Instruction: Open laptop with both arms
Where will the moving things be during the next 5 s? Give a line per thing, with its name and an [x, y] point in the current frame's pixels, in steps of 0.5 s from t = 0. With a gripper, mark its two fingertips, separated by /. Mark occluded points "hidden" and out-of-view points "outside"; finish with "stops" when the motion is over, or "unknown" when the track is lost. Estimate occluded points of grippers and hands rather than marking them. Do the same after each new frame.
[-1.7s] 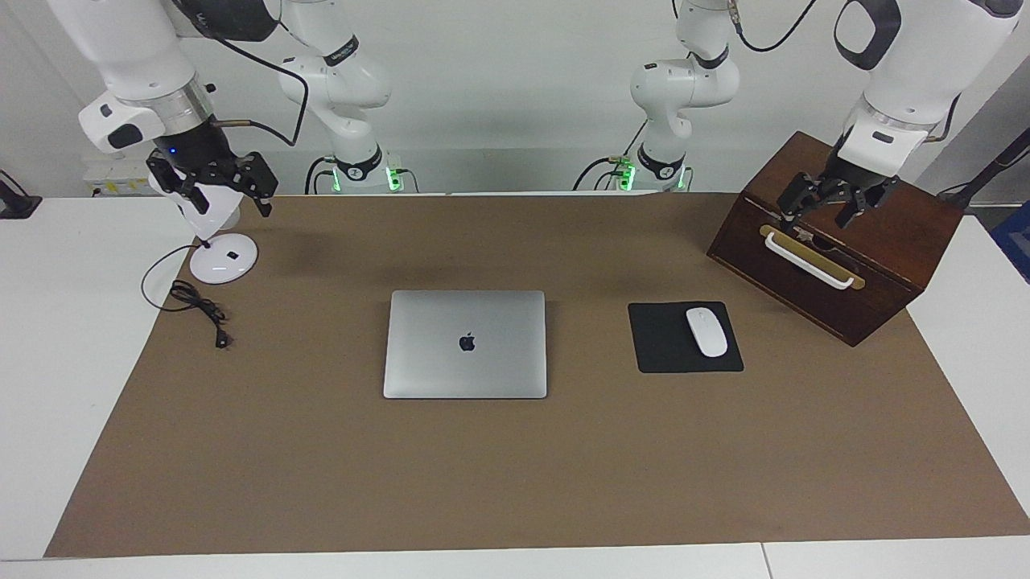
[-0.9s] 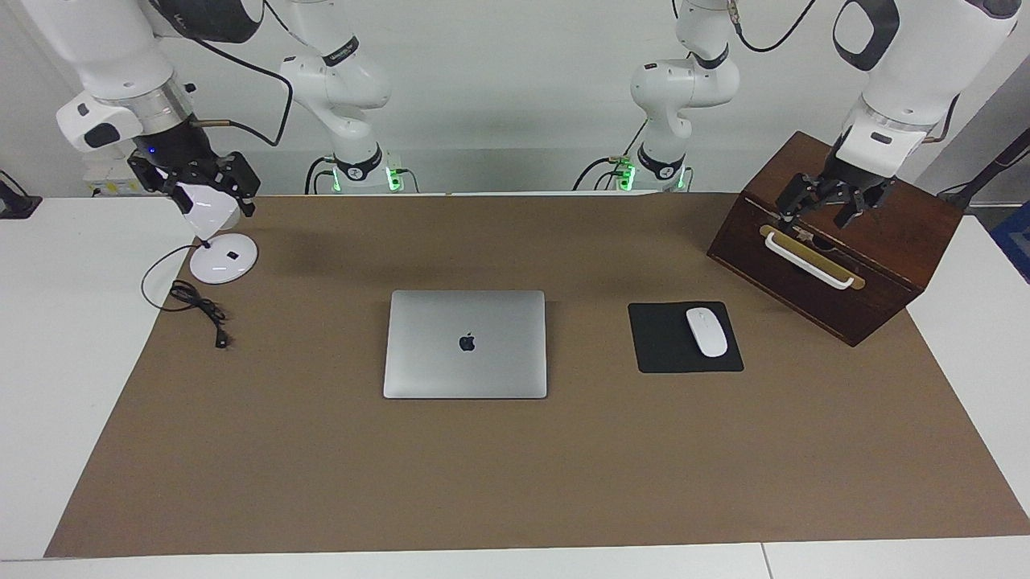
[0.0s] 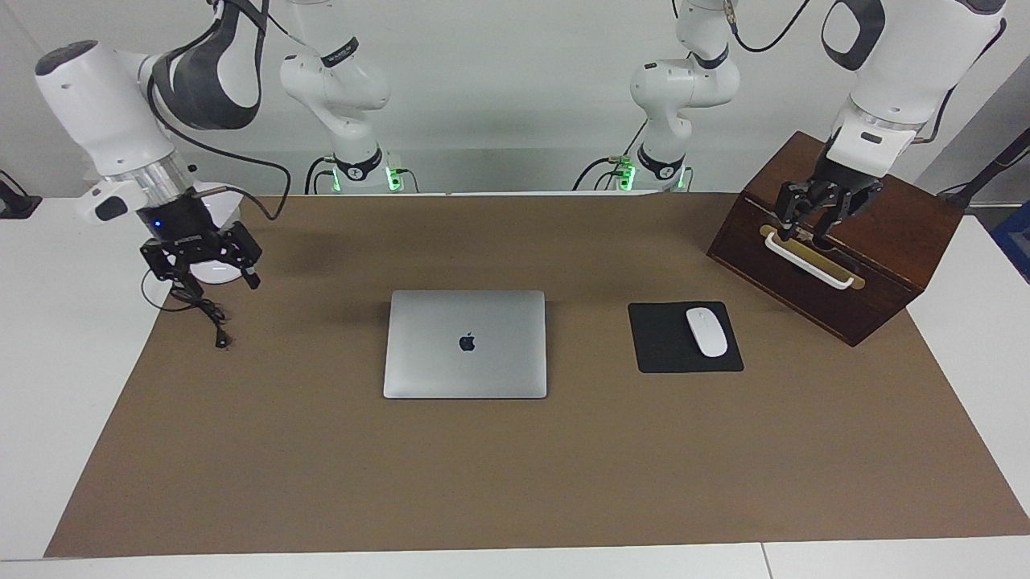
left gripper: [198, 293]/[254, 286] [263, 290]/[305, 284] [325, 287]/[354, 281] [359, 278]/[385, 276] [395, 274]/[419, 274] [418, 277]/[443, 280] [418, 289]/[442, 292] [420, 293]/[443, 295] [426, 290]/[450, 292] [432, 288]/[457, 295] [431, 291]/[457, 305]
right gripper: [782, 235]/[816, 238] [753, 251]/[774, 254] [721, 268]/[729, 269] [674, 265]/[678, 266] [635, 259]/[638, 259] [602, 258]/[607, 258] [570, 272]/[574, 272] [560, 281]/[563, 281] [554, 290]/[557, 290] [547, 299]/[550, 299] [541, 302]/[544, 302]

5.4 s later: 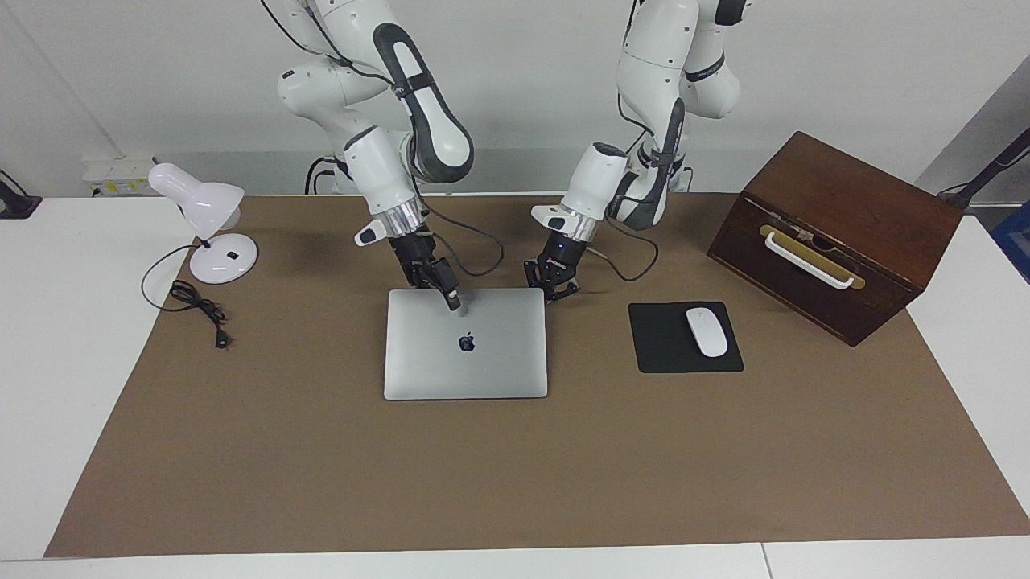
left gripper: [430, 293]/[455, 307] [428, 295]/[454, 311] [427, 301]/[450, 320] [421, 327]/[446, 342] [414, 345]/[441, 357] [426, 333]/[454, 334] [453, 308]/[482, 290] [442, 310]/[477, 288] [421, 319]/[463, 298] [411, 323]/[457, 302] [407, 322]/[457, 299]
right gripper: [536, 306]/[539, 306] [533, 309]/[537, 309] [531, 312]/[535, 312] [531, 312]/[534, 312] [531, 312]/[534, 312] [533, 313]/[536, 313] [537, 313]/[540, 313] [564, 307]/[567, 307] [597, 298]/[600, 298] [644, 283]/[652, 285] [701, 260]/[720, 264]

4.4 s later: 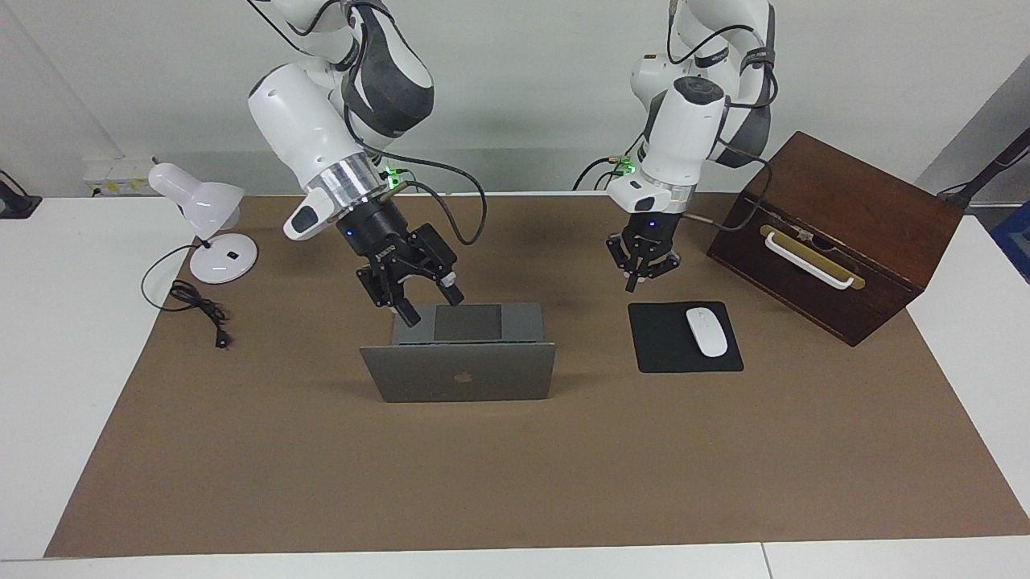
left gripper: [412, 323]/[457, 302] [408, 323]/[457, 300] [404, 322]/[457, 297] [398, 321]/[453, 295] [392, 319]/[448, 294] [385, 318]/[442, 294] [378, 316]/[436, 293] [372, 315]/[431, 292] [363, 313]/[423, 291] [350, 308]/[410, 290] [336, 304]/[397, 290]
right gripper: [628, 289]/[633, 291] [685, 267]/[700, 270] [741, 244]/[768, 249] [763, 234]/[797, 239] [767, 230]/[805, 235] [770, 227]/[813, 231] [773, 223]/[821, 227] [776, 220]/[829, 223] stops

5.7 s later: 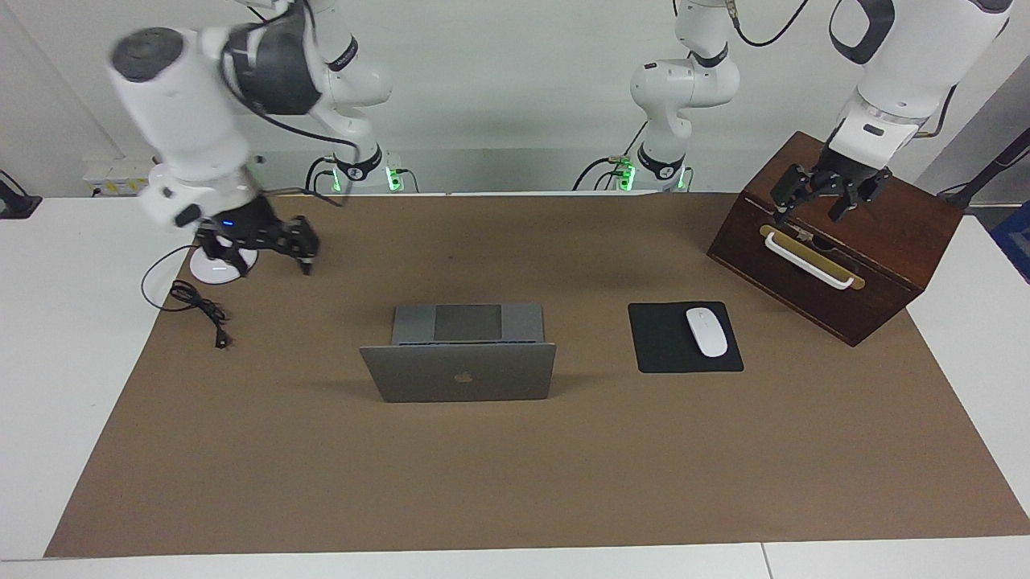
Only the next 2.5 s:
left gripper: [245, 273]/[307, 272] [184, 246]/[247, 250] [198, 250]/[260, 254] [205, 251]/[266, 256] stops

